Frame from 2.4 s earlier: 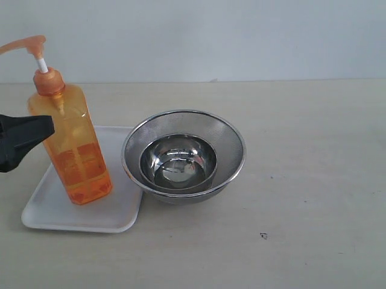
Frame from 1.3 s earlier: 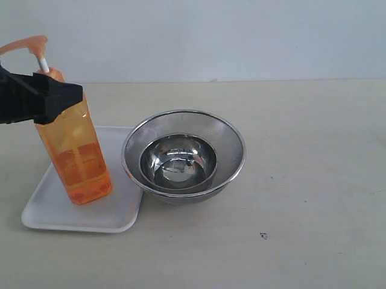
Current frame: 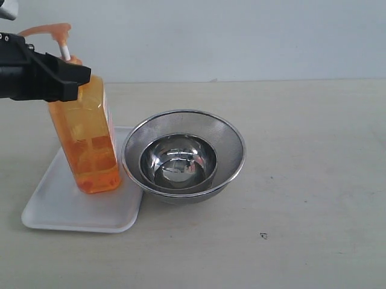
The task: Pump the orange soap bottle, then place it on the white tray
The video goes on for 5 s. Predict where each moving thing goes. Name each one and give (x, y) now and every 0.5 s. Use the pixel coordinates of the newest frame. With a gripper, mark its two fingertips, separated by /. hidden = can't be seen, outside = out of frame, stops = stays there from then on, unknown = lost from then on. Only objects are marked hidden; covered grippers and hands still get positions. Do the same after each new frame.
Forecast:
orange soap pump bottle: (83, 123) (80, 123) (77, 124) (75, 124) (76, 124) stops
robot's left gripper: (66, 63)/(87, 71) (71, 55)/(90, 66) (66, 61)/(82, 70) (56, 66)/(72, 76) (64, 64)/(79, 74) (64, 63)/(82, 73) (53, 70)/(90, 88) (33, 78)/(75, 96) (62, 135)/(84, 151) (84, 214)/(85, 217) (87, 257)/(88, 259)

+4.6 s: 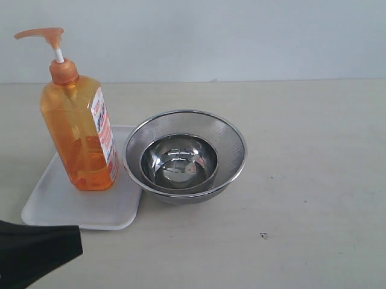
robot's left gripper: (86, 237)/(86, 240) (87, 256)/(87, 259) (43, 214)/(45, 217) outside outside outside outside outside stops

